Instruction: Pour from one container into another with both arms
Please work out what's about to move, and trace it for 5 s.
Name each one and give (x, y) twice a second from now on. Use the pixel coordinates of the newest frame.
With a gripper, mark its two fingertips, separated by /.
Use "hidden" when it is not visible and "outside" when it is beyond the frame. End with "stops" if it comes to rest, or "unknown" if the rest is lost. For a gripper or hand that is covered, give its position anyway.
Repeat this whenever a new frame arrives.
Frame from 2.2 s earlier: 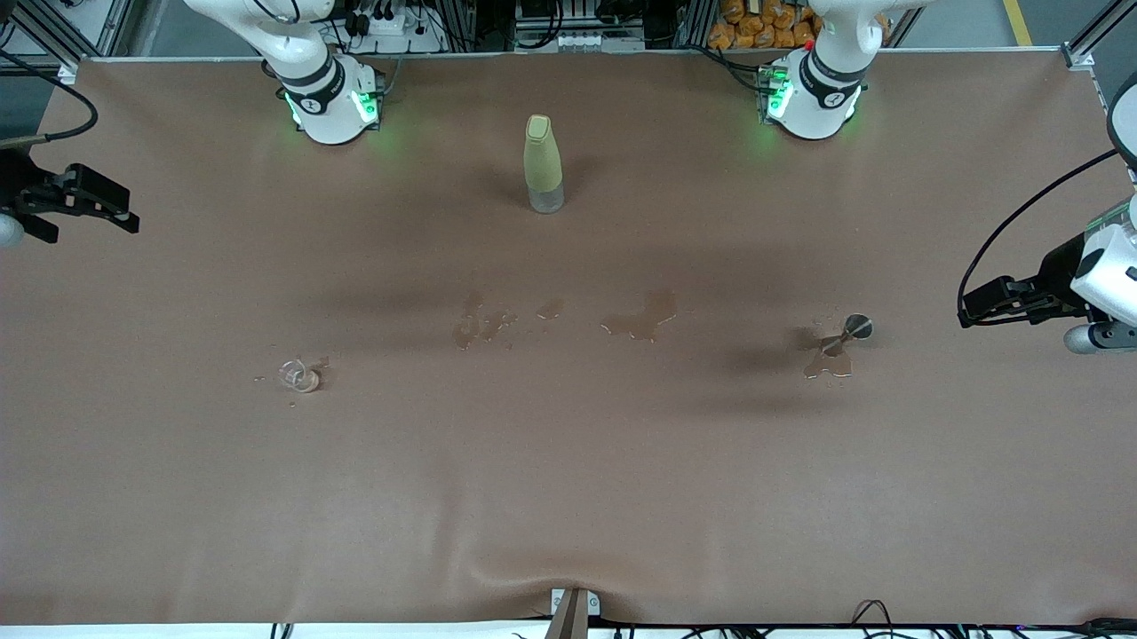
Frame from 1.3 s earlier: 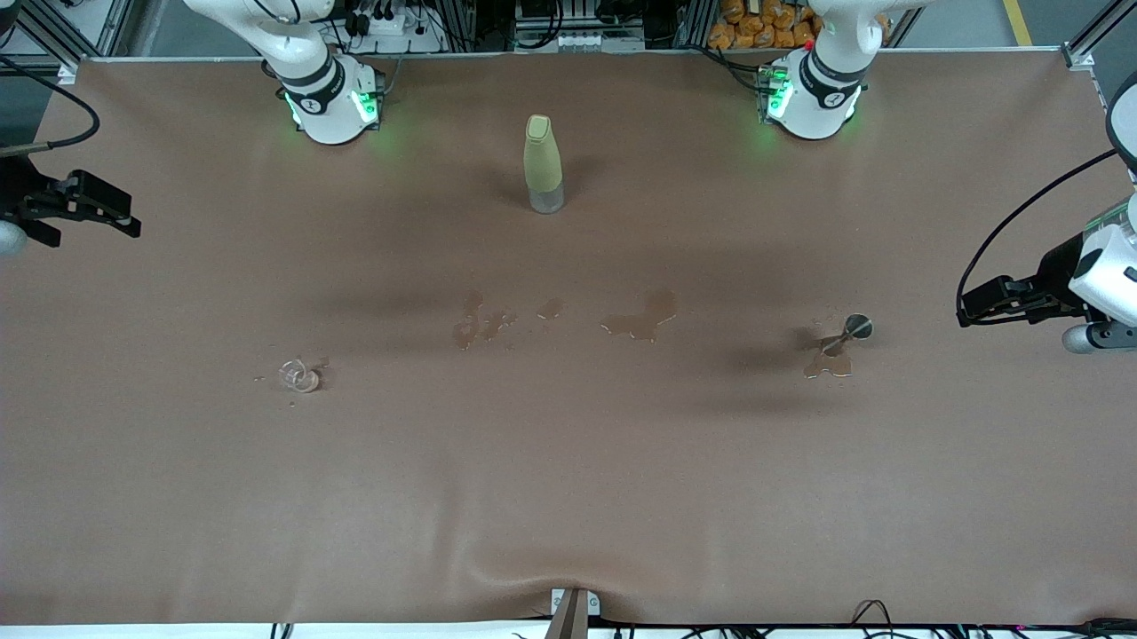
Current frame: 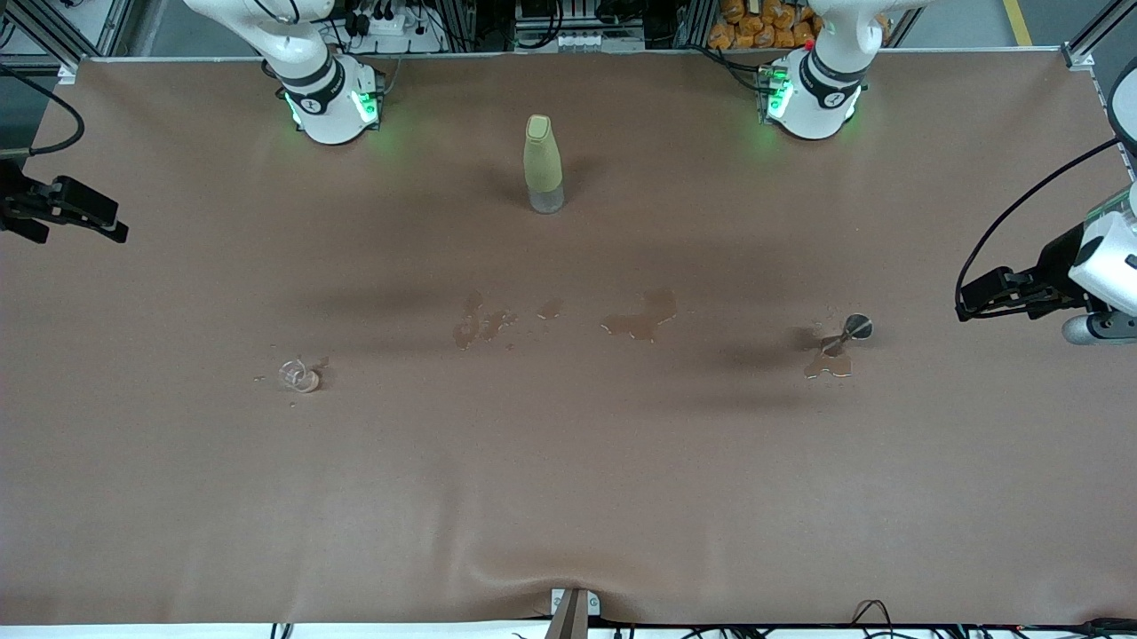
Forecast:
robot's left gripper: (953, 322)/(1018, 319) (951, 321)/(1016, 319) (951, 321)/(1015, 319) (950, 321)/(1014, 319) (949, 321)/(1014, 319) (949, 319)/(1014, 319) (945, 308)/(1007, 329) (947, 303)/(994, 345) (944, 299)/(967, 353) (909, 300)/(913, 352) (881, 306)/(882, 354)
robot's right gripper: (49, 236)/(122, 236) (49, 236)/(122, 236) (43, 235)/(116, 236) (41, 235)/(115, 236) (40, 235)/(114, 236) (39, 235)/(113, 236) outside/(74, 229) outside/(1, 200) outside outside (31, 305)/(54, 246)

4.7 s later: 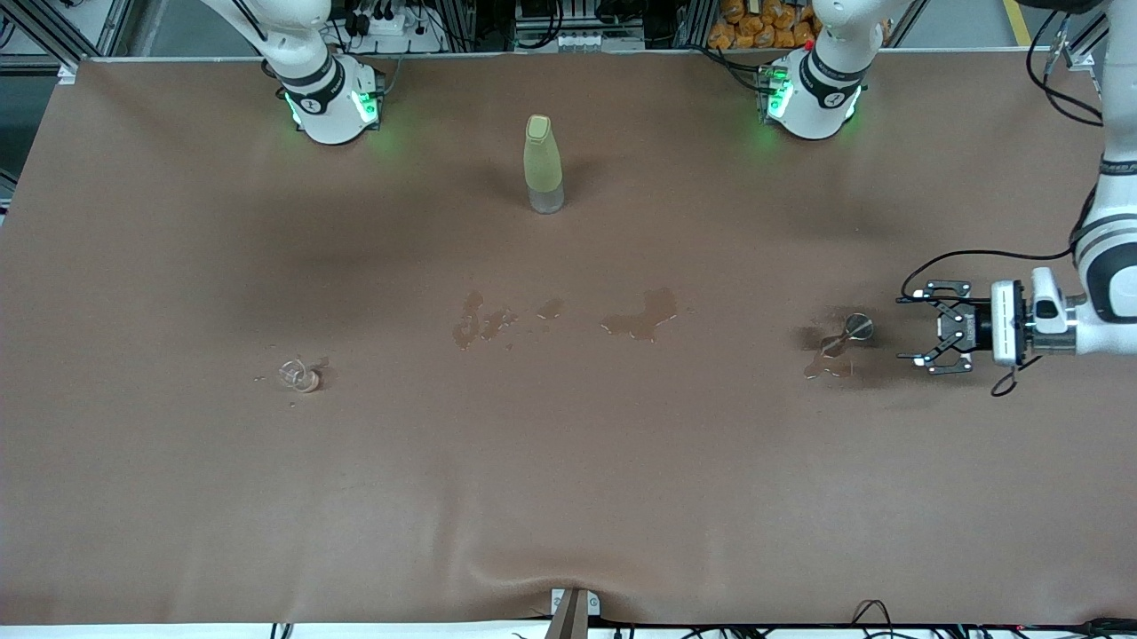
metal jigger: (849, 334) (849, 334) (849, 334) (849, 334) (849, 334) (849, 334) (849, 334) (849, 334) (851, 342) (848, 351) (822, 361)
robot's left gripper: (896, 303)/(897, 354) (873, 307)/(874, 354) (847, 311)/(849, 357) (840, 314)/(842, 360) (836, 314)/(838, 359) (830, 320)/(832, 354) (833, 322)/(835, 353) (834, 327)/(836, 349) (838, 339)/(839, 349) (832, 348)/(833, 359) (824, 355)/(824, 366)
robot's right gripper: outside (61, 316)/(81, 259) (121, 341)/(135, 289) (180, 356)/(191, 309) (228, 367)/(238, 324) (252, 374)/(266, 333) (269, 380)/(285, 339) (282, 379)/(299, 338) (285, 384)/(304, 344) (292, 390)/(313, 349) (303, 395)/(323, 354)

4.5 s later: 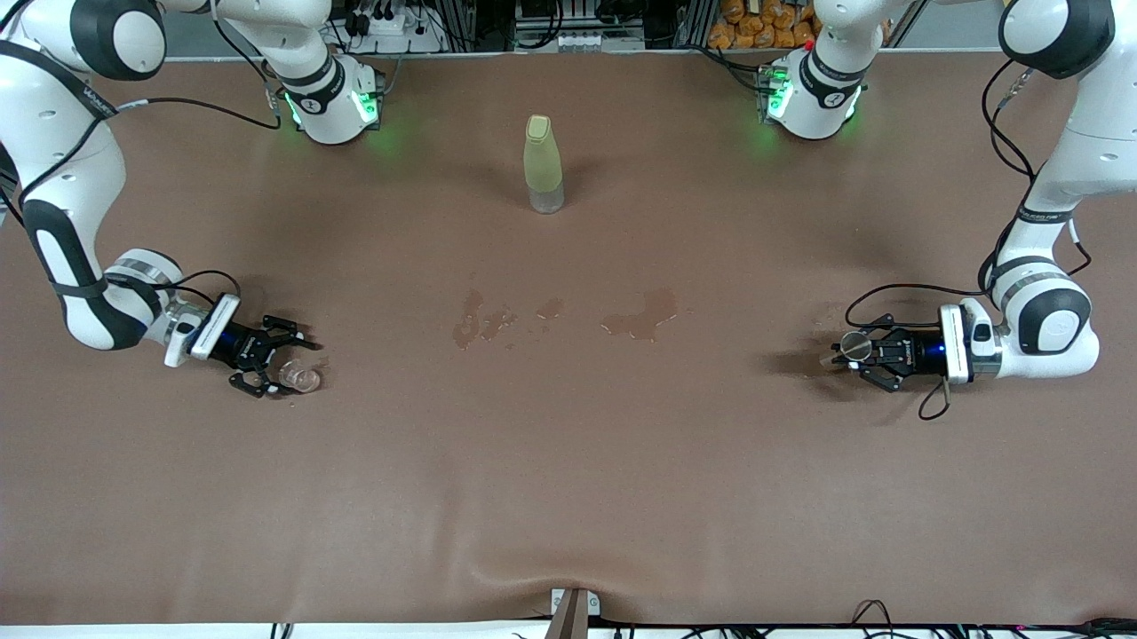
small clear glass: (300, 376) (300, 376) (300, 376) (300, 377) (298, 377) (296, 378) (291, 374) (290, 359) (292, 338) (298, 314) (318, 290)
metal jigger: (847, 351) (821, 361) (794, 371) (752, 372) (677, 355) (602, 338) (538, 314) (512, 295) (508, 295) (502, 291) (481, 291)
robot's left gripper: (831, 348)/(832, 359) (823, 356)/(824, 367) (794, 372)/(795, 384) (741, 381)/(743, 393) (665, 377)/(666, 388) (580, 353)/(582, 364) (528, 317)/(529, 328) (507, 299)/(508, 310) (510, 304)/(511, 314) (497, 296)/(497, 307) (477, 295)/(478, 306)
robot's right gripper: (293, 390)/(313, 350) (303, 395)/(324, 355) (303, 397)/(324, 356) (308, 395)/(325, 362) (312, 392)/(323, 371) (311, 394)/(322, 373) (304, 399)/(315, 376) (308, 379)/(318, 355) (308, 357)/(317, 331) (322, 332)/(329, 305) (344, 309)/(349, 281)

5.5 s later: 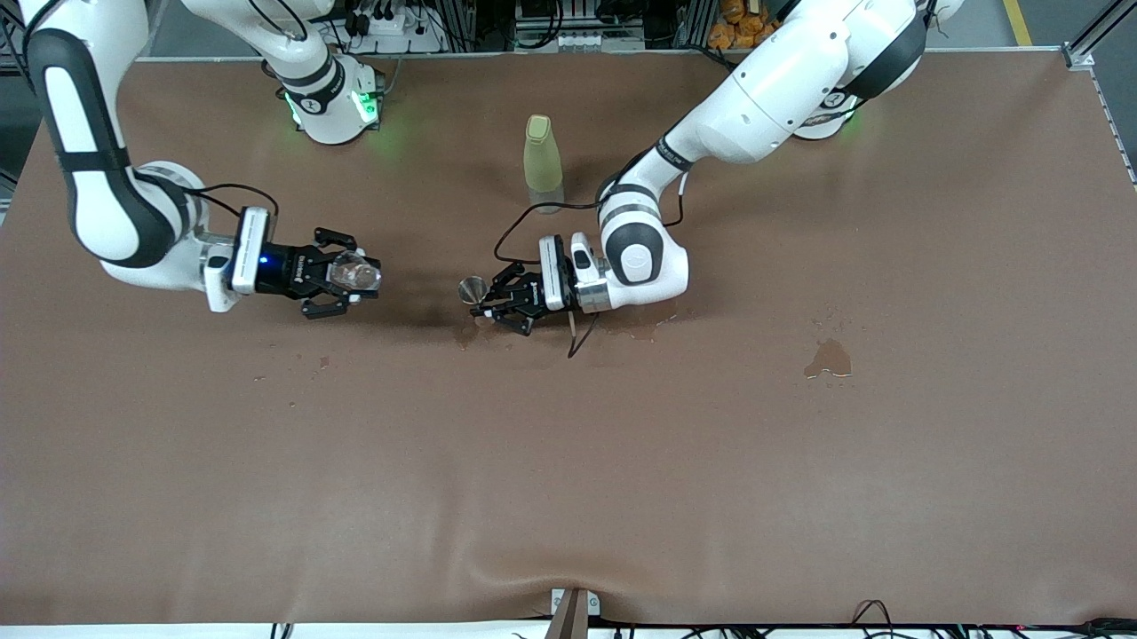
small clear glass: (353, 275) (393, 272) (424, 264) (448, 253) (468, 244) stops
robot's right gripper: (380, 293)/(383, 265) (422, 290)/(426, 263) (449, 285)/(452, 258) (476, 269)/(478, 242) (497, 257)/(499, 230) (499, 257)/(501, 230) (497, 256)/(500, 228) (491, 263)/(495, 236) (490, 262)/(494, 236) stops

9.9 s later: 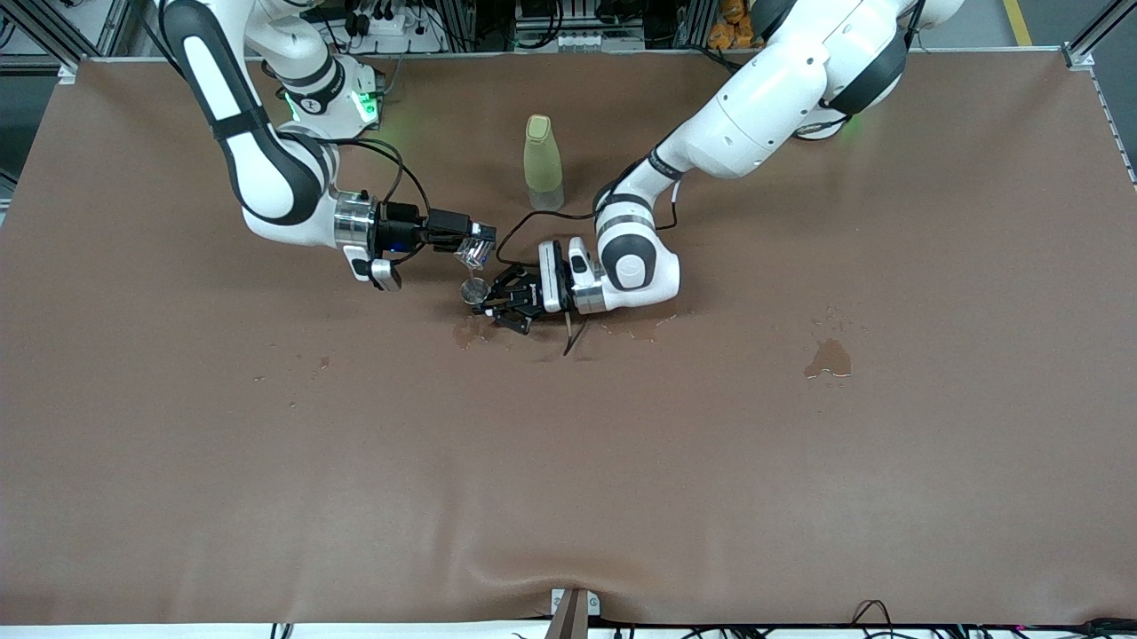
small clear glass: (474, 252) (474, 250) (477, 247) (448, 259) (382, 272) (312, 284) (289, 302) (265, 319) (262, 329) (274, 332) (289, 334)
metal jigger: (476, 296) (478, 296) (478, 296) (482, 298) (502, 301) (565, 299) (666, 287) (767, 275) (828, 276) (854, 285) (858, 290)
robot's left gripper: (475, 300)/(475, 310) (475, 300)/(475, 310) (475, 299)/(476, 309) (477, 298)/(477, 308) (496, 308)/(497, 318) (538, 300)/(540, 310) (640, 282)/(641, 292) (759, 276)/(760, 286) (825, 274)/(826, 284) (844, 285)/(846, 295) (845, 288)/(846, 297)
robot's right gripper: (499, 242)/(500, 234) (498, 241)/(499, 235) (500, 237)/(500, 232) (492, 246)/(493, 234) (412, 283)/(415, 258) (322, 300)/(327, 270) (279, 330)/(287, 303) (272, 348)/(281, 324) (281, 351)/(287, 327) (297, 350)/(302, 327) (306, 354)/(310, 331)

